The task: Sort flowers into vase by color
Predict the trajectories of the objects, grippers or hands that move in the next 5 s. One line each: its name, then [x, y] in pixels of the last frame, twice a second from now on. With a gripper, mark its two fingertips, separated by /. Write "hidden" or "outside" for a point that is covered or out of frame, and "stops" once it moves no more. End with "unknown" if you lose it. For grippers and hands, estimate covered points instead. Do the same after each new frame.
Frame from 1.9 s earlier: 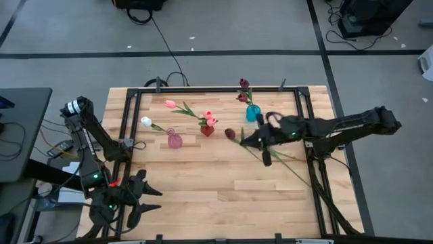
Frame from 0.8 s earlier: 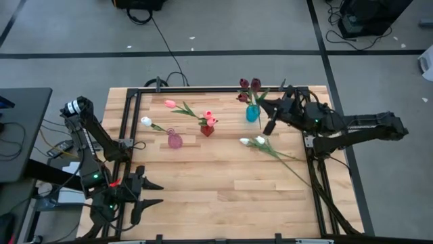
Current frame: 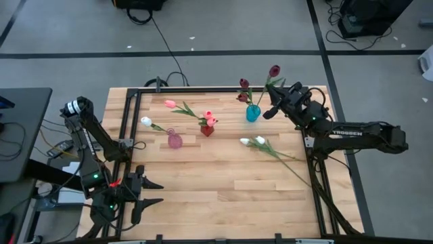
dark red tulip: [270, 83] [268, 84] [258, 89] [259, 97] [257, 100] stops
white tulip: [277, 157] [277, 157] [277, 157] [277, 157] [277, 157] [277, 157] [277, 157] [277, 157] [272, 159] [261, 163] [236, 159]
robot's left gripper: [164, 187]/[164, 199] [164, 187]/[164, 199] [164, 187]/[164, 199] [164, 187]/[164, 199] [164, 187]/[164, 199] [171, 195]/[171, 206] [181, 183]/[184, 193] [181, 192]/[183, 202] [181, 197]/[183, 208] stops
robot's right gripper: [266, 85]/[266, 84] [265, 85]/[265, 85] [256, 91]/[256, 90] [254, 103]/[257, 100] [257, 112]/[261, 107] [264, 148]/[267, 142] [280, 164]/[283, 160] [278, 158]/[280, 154] [274, 159]/[276, 156] [269, 161]/[269, 161] [220, 172]/[220, 172]

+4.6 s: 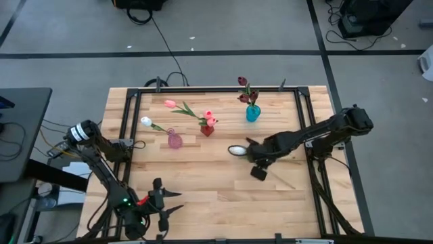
white tulip: [258, 164] [231, 157] [203, 151] [175, 144] [173, 132] [172, 123] [172, 127] [172, 129] stops
robot's left gripper: [182, 194]/[184, 205] [182, 194]/[184, 205] [181, 198]/[183, 209] [175, 208]/[176, 219] [173, 210]/[173, 221] stops
robot's right gripper: [260, 165]/[260, 164] [214, 168]/[214, 167] [189, 158]/[189, 157] [168, 136]/[168, 135] [169, 128]/[169, 128] [172, 124]/[173, 123] [173, 129]/[174, 127] [178, 140]/[180, 133] [193, 163]/[193, 156] [227, 165]/[228, 159] [261, 156]/[264, 151]

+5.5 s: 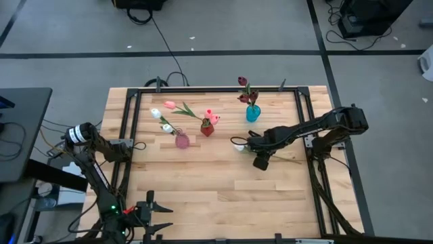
white tulip: [260, 153] [240, 158] [220, 164] [195, 155] [177, 131] [173, 125] [179, 132] stops
robot's left gripper: [173, 211]/[173, 223] [173, 211]/[173, 223] [173, 210]/[173, 222] [173, 210]/[173, 221] [173, 210]/[173, 222] [173, 210]/[173, 222] [173, 210]/[173, 222] [172, 207]/[173, 219] [165, 182]/[167, 195] [155, 156]/[156, 167] [152, 143]/[155, 153]
robot's right gripper: [261, 156]/[262, 152] [261, 155]/[261, 155] [216, 164]/[216, 164] [190, 154]/[190, 153] [175, 129]/[175, 129] [174, 127]/[175, 126] [179, 136]/[180, 129] [185, 142]/[186, 135] [208, 146]/[208, 137] [239, 130]/[239, 123] [254, 120]/[255, 114]

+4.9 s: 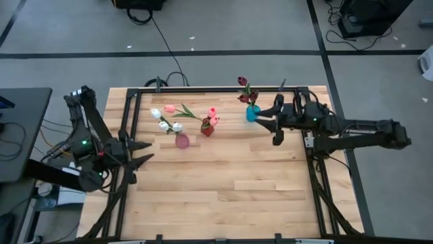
robot's left gripper: [152, 144]/[154, 154] [156, 147]/[159, 154] [153, 140]/[155, 147] [151, 134]/[152, 141] [153, 137]/[154, 142] [150, 160]/[147, 169] [154, 154]/[152, 162] [153, 152]/[151, 160] [157, 167]/[155, 171] [159, 166]/[158, 169] [162, 167]/[161, 169]
robot's right gripper: [254, 120]/[254, 114] [252, 126]/[252, 120] [255, 122]/[254, 116] [258, 121]/[256, 116] [252, 126]/[250, 120] [258, 130]/[254, 125] [248, 114]/[249, 110] [271, 114]/[272, 110] [276, 132]/[276, 128] [278, 140]/[277, 136] [275, 143]/[274, 139]

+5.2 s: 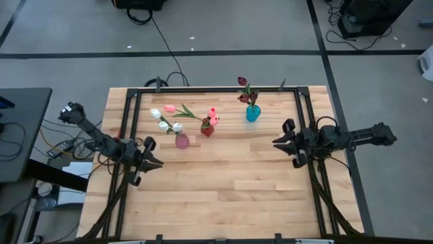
robot's left gripper: [163, 165]/[162, 167] [169, 153]/[169, 154] [173, 148]/[173, 148] stops
robot's right gripper: [274, 145]/[273, 141] [271, 139]/[271, 135] [272, 129]/[271, 126] [271, 122]/[271, 119] stops

